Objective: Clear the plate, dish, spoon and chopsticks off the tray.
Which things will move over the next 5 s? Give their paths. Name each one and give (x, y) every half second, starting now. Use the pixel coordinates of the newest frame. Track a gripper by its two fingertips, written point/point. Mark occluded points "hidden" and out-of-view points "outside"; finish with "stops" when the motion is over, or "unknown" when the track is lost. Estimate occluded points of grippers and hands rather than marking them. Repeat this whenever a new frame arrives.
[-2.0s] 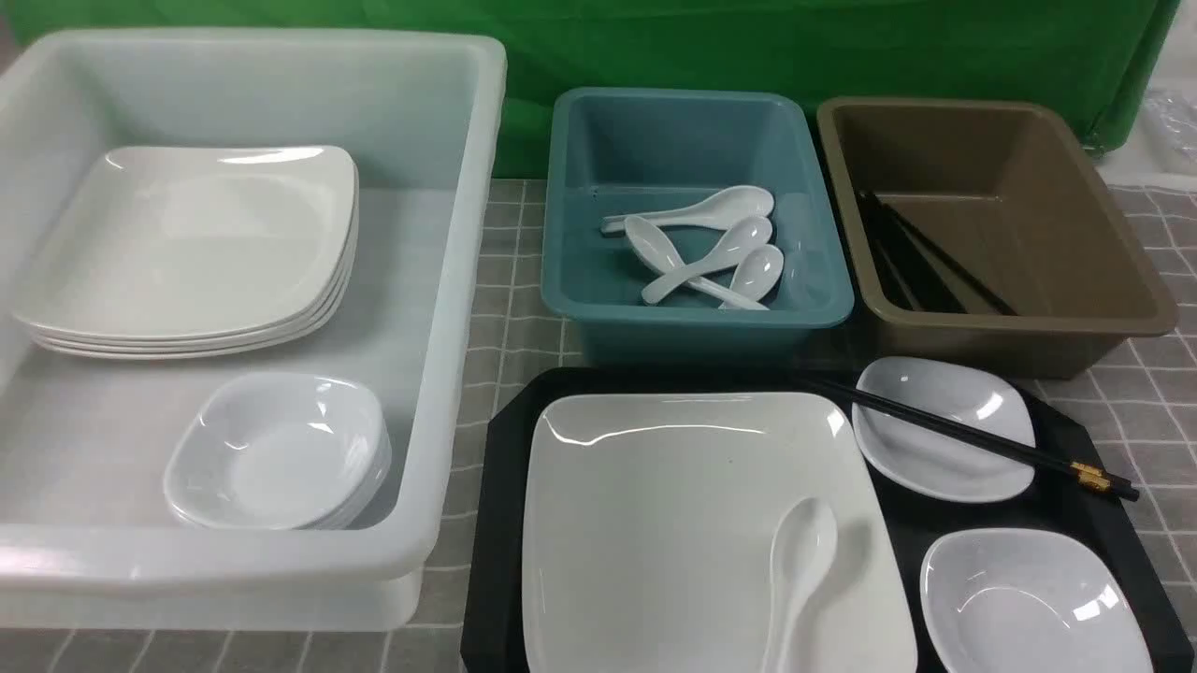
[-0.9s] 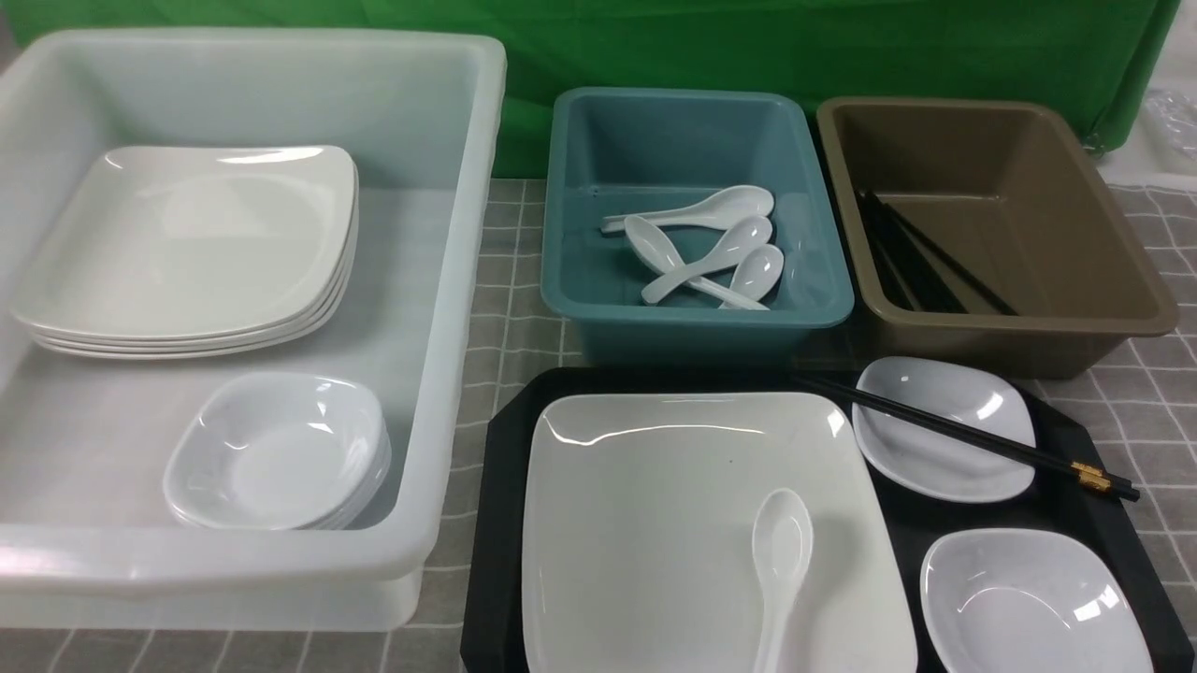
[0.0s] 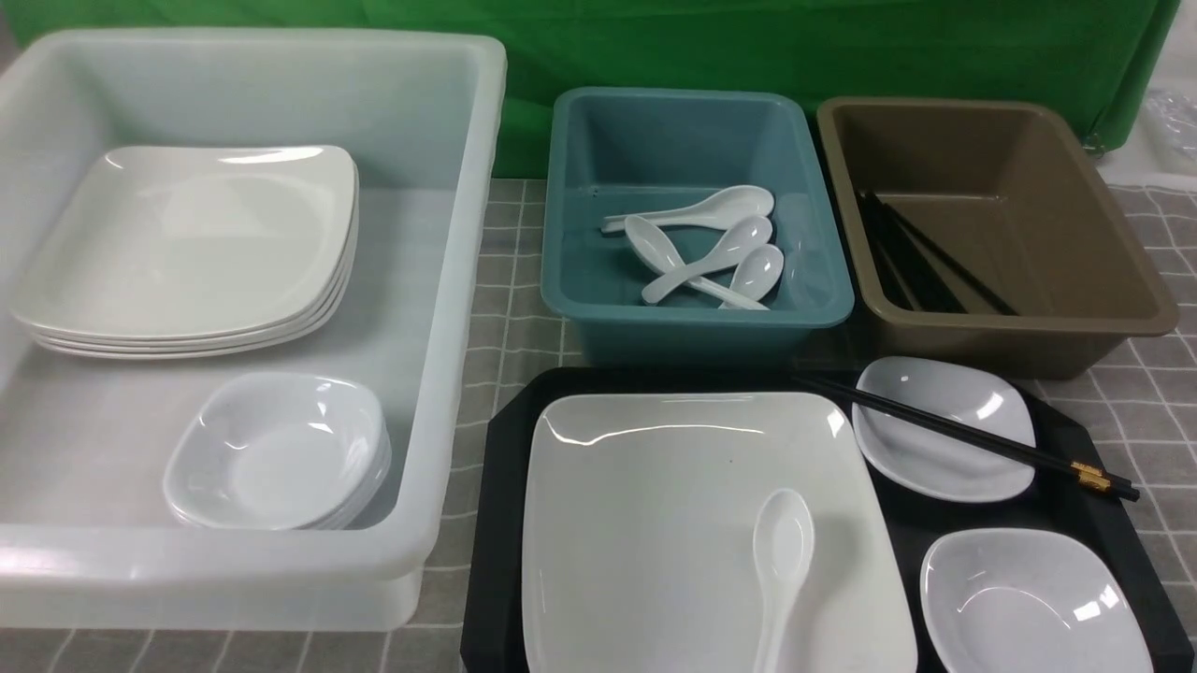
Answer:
black chopsticks with gold bands: (967, 436) (967, 436) (967, 436) (967, 436) (967, 436) (963, 441) (988, 462) (949, 311) (959, 171) (934, 233) (924, 258)
robot's left gripper: outside (70, 407)/(71, 407) (228, 408)/(229, 408) (463, 498)/(464, 500) (465, 561)/(466, 563) (465, 561)/(466, 563) (465, 561)/(466, 563) (492, 268)/(494, 270) (494, 253)/(495, 255) (473, 320)/(474, 322) (427, 373)/(428, 375)
robot's right gripper: outside outside outside (1064, 467)/(1096, 444) (966, 444)/(1013, 406) (943, 476)/(974, 447) (975, 487)/(983, 475) (896, 307)/(909, 297) (952, 177)/(969, 180) (1028, 163)/(1064, 161) outside/(1088, 627)

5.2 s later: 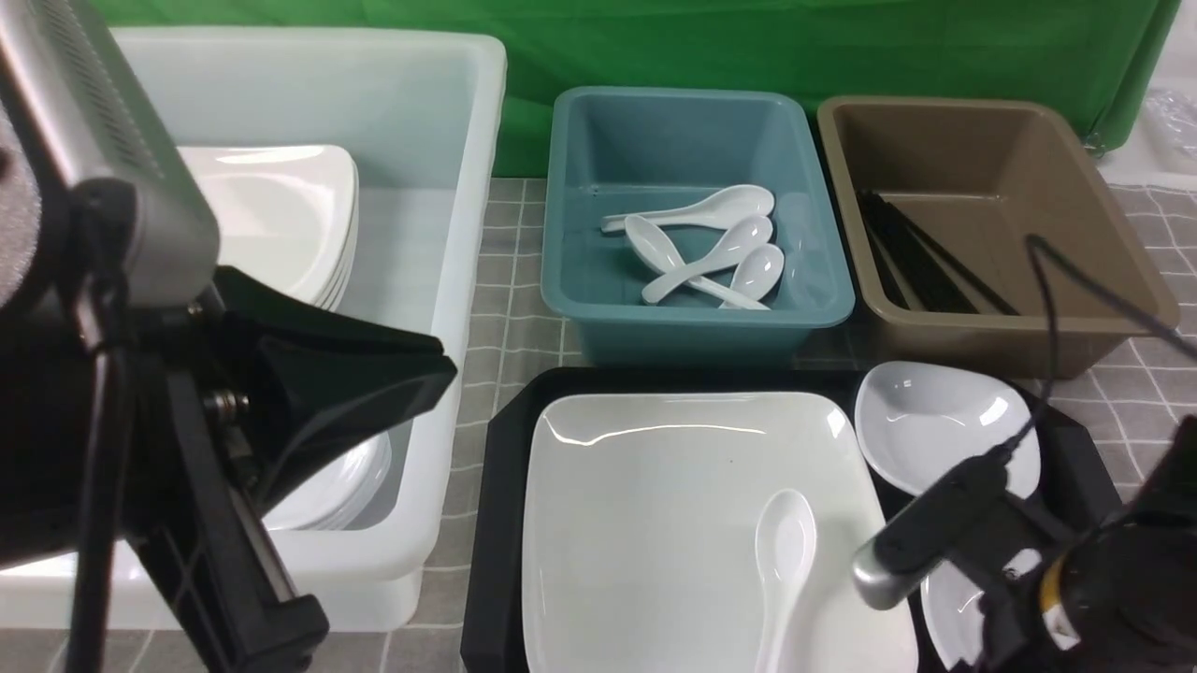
small white dish: (1034, 609) (1015, 511) (996, 412) (876, 304) (410, 211) (226, 333) (256, 420) (266, 441) stops
robot's left gripper: (428, 368)/(429, 369) (426, 378)/(427, 380) (424, 380)/(425, 382) (163, 265)/(164, 267) outside outside outside outside outside (63, 437)/(65, 438) (67, 423)/(68, 425)
robot's right gripper: outside/(1026, 666) outside/(993, 668) (1037, 644)/(1045, 635) (901, 334)/(912, 325) (401, 285)/(407, 272) (214, 402)/(217, 391) (239, 478)/(243, 464) (242, 484)/(268, 409) (402, 236)/(425, 201) (966, 506)/(999, 459) (918, 520)/(944, 466)

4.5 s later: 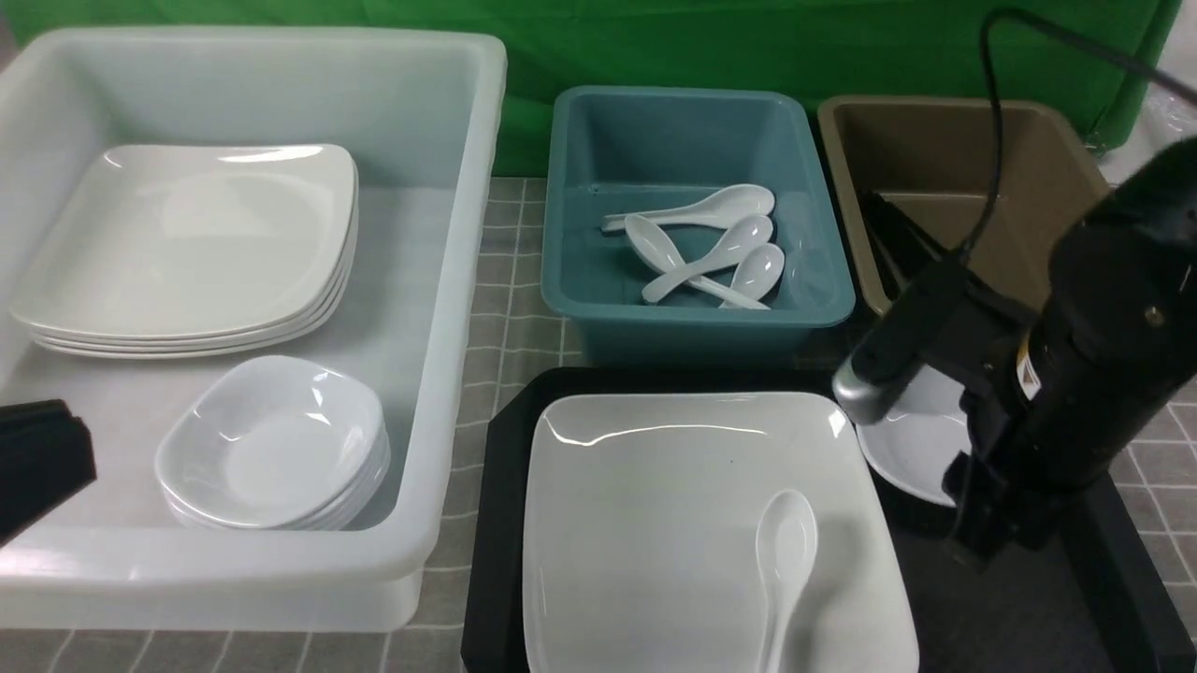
small white dish: (948, 436) (948, 436) (948, 436) (962, 442) (788, 324) (292, 331) (244, 398) (262, 436) stops
robot's left gripper: (64, 433)/(66, 435) (67, 424)/(69, 426) (76, 445)/(77, 447) (83, 456)/(85, 458) (25, 467)/(26, 468) outside outside outside outside (122, 529)/(123, 530) (593, 577)/(594, 577)
robot's right gripper: (970, 514)/(1005, 465) (916, 522)/(940, 468) (902, 517)/(915, 472) (930, 504)/(934, 493) (816, 384)/(823, 374) (190, 385)/(197, 373) (192, 477)/(197, 467) (215, 491)/(254, 414) (361, 360)/(380, 310) (661, 216)/(672, 204) outside

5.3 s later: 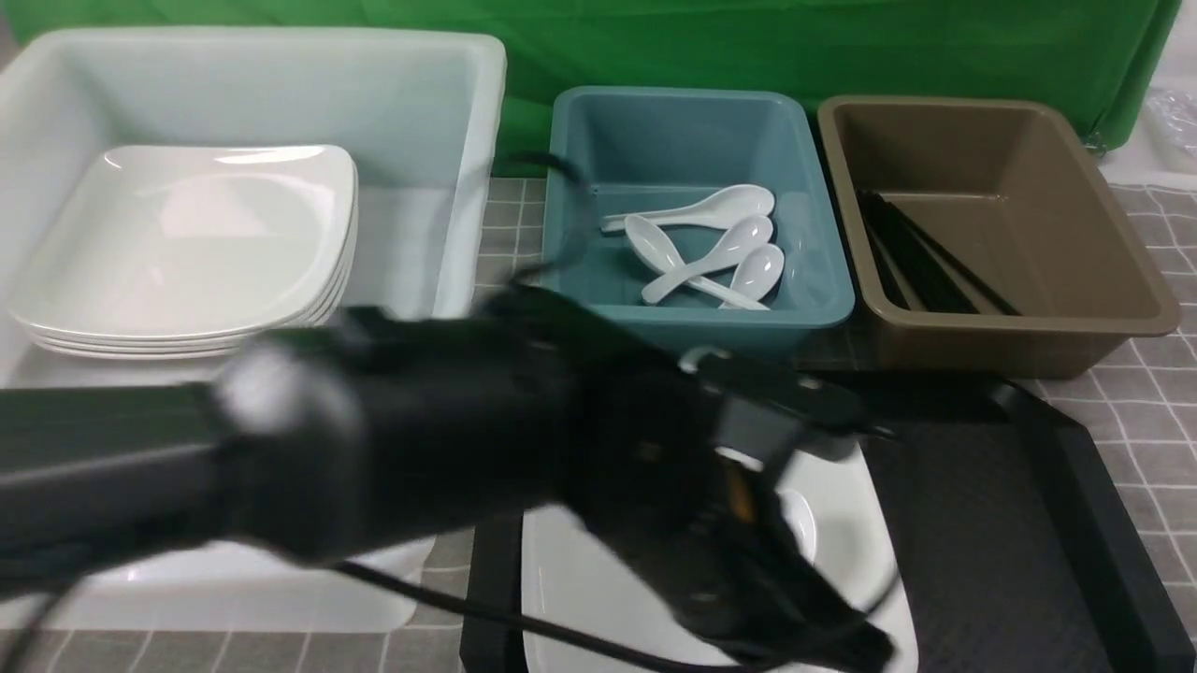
white soup spoon: (784, 581) (784, 581) (784, 581) (792, 534) (791, 327) (672, 257) (704, 257) stops
large white square plate: (713, 548) (713, 548) (713, 548) (713, 548) (713, 548) (713, 548) (713, 548) (713, 548) (713, 548) (714, 537) (724, 512)
robot's left gripper: (776, 634)/(777, 635) (803, 614)/(857, 640) (752, 603)/(815, 632) (764, 649)/(787, 663) (761, 259)/(775, 266) (637, 166)/(696, 196) (641, 356)/(644, 360) (588, 627)/outside (599, 641)/outside (592, 646)/outside (617, 633)/(615, 656)

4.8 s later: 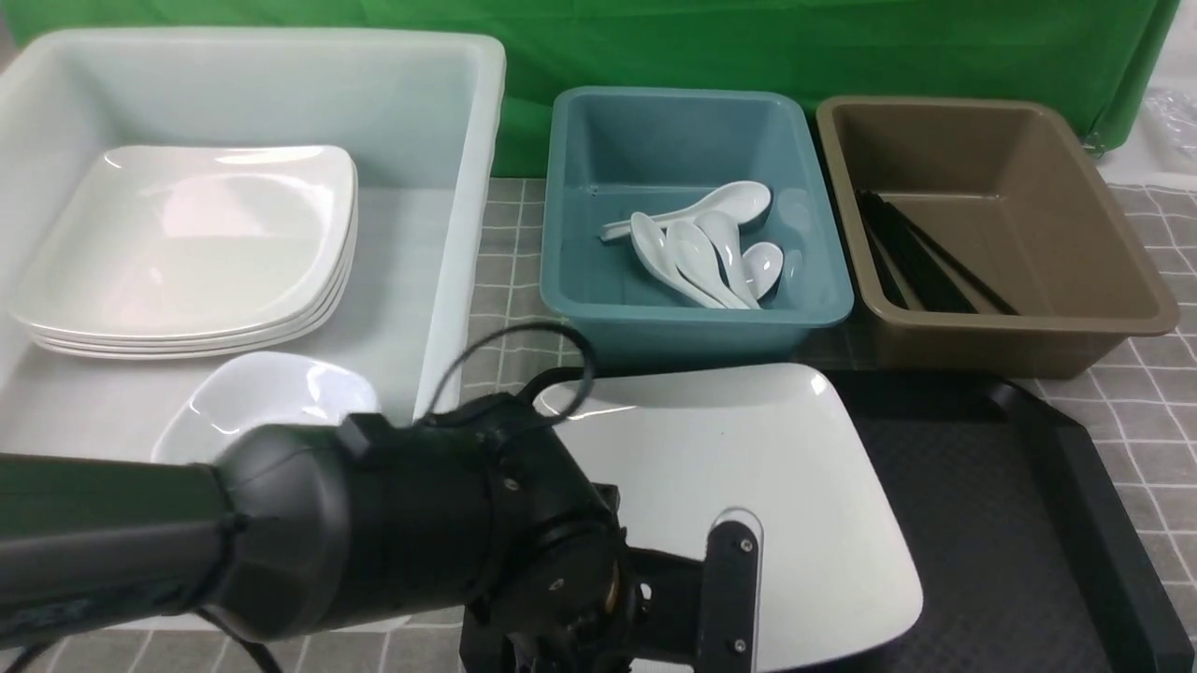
large white square plate: (716, 520) (736, 502) (755, 484) (739, 420) (496, 218) (221, 176) (152, 238) (167, 235) (181, 232) stops
robot's left gripper: (603, 649)/outside (621, 592)/(621, 599) (587, 610)/(587, 618) (566, 532)/(566, 541) (374, 239)/(377, 246) (187, 216)/(191, 221) (215, 255)/(218, 258) (259, 267)/(278, 286) (278, 215)/(335, 250) outside (97, 273)/(99, 274)
robot's right gripper: outside outside outside outside outside (1088, 301)/(1093, 296) (1100, 341)/(1105, 336) (1097, 382)/(1101, 378) (1084, 446)/(1087, 442) (1067, 428)/(1073, 422) (1034, 470)/(1043, 462)

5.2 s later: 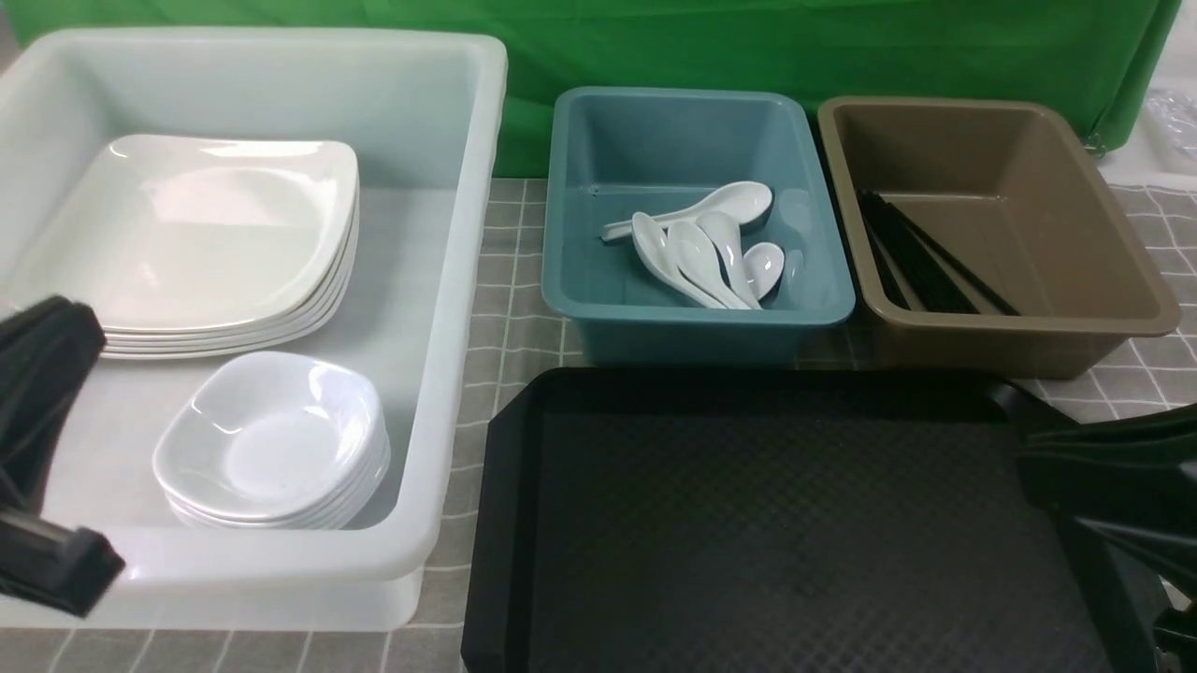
robot's left gripper: (86, 322)/(88, 323) (159, 439)/(161, 440) (172, 468)/(174, 469) (173, 470)/(174, 471) (175, 473)/(177, 474) (176, 473)/(177, 474) outside outside outside stops
robot's right gripper: (1033, 469)/(1043, 460) (1030, 470)/(1045, 457) outside outside outside outside outside outside stops

